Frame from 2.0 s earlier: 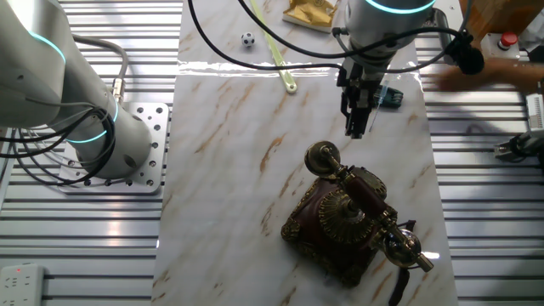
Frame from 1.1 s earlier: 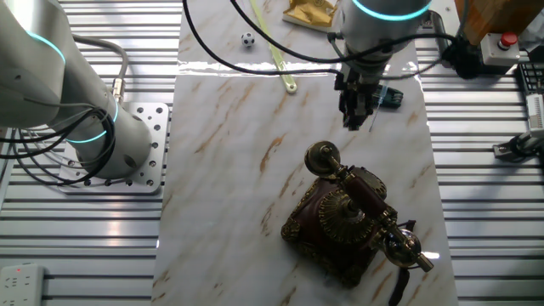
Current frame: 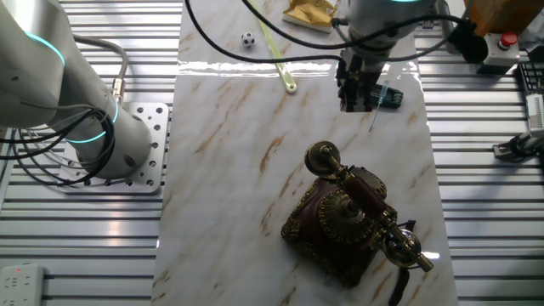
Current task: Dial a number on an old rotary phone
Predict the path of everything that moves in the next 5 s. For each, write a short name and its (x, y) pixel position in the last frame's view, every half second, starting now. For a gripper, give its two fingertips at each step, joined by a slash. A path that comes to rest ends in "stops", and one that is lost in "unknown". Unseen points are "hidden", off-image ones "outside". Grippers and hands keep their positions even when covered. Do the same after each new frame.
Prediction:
gripper: (345, 108)/(345, 108) (348, 108)/(348, 108) (348, 107)/(348, 107) (346, 107)/(346, 107) (347, 107)/(347, 107) (348, 107)/(348, 107) (348, 107)/(348, 107) (367, 94)/(367, 94) (394, 67)/(394, 67) (401, 69)/(401, 69) (397, 81)/(397, 81)

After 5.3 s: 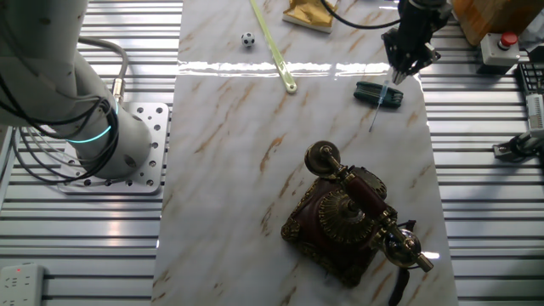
gripper: (397, 83)/(397, 83) (396, 85)/(396, 85) (394, 87)/(394, 87) (392, 89)/(392, 89) (392, 89)/(392, 89) (392, 89)/(392, 89) (392, 89)/(392, 89) (391, 87)/(391, 87) (391, 85)/(391, 85) (389, 81)/(389, 81) (387, 78)/(387, 78)

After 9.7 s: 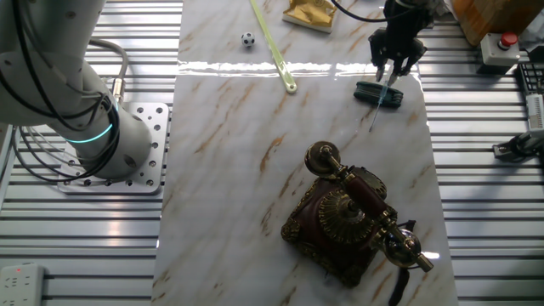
gripper: (381, 82)/(388, 85) (381, 84)/(388, 87) (379, 88)/(387, 91) (379, 90)/(387, 93) (379, 93)/(386, 95) stops

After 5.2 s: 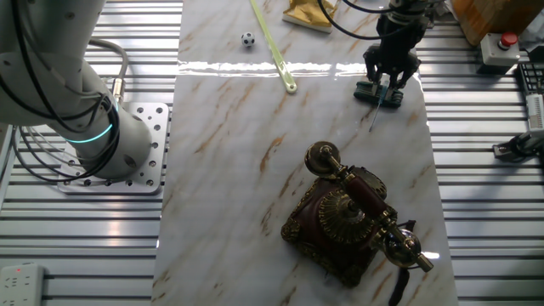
thin light blue pen: (379, 105) (379, 105) (379, 105) (379, 105) (379, 105) (379, 105) (379, 105) (378, 105) (378, 104) (380, 100) (385, 95)
gripper: (377, 96)/(385, 98) (378, 96)/(385, 98) (378, 97)/(385, 99) (377, 97)/(385, 99) (378, 97)/(385, 99) (378, 97)/(385, 99) (378, 97)/(385, 99) (378, 97)/(384, 99) (380, 98)/(383, 99) (384, 93)/(387, 94) (391, 84)/(395, 85)

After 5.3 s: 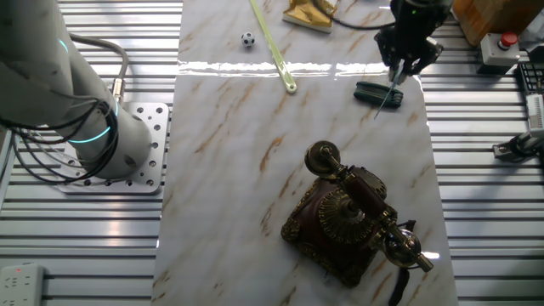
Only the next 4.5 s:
thin light blue pen: (388, 92) (382, 101) (375, 113) (373, 116) (378, 122) stops
gripper: (393, 82)/(397, 84) (385, 95)/(389, 97) (379, 101)/(383, 103) (379, 109)/(383, 110) (381, 113)/(385, 115) stops

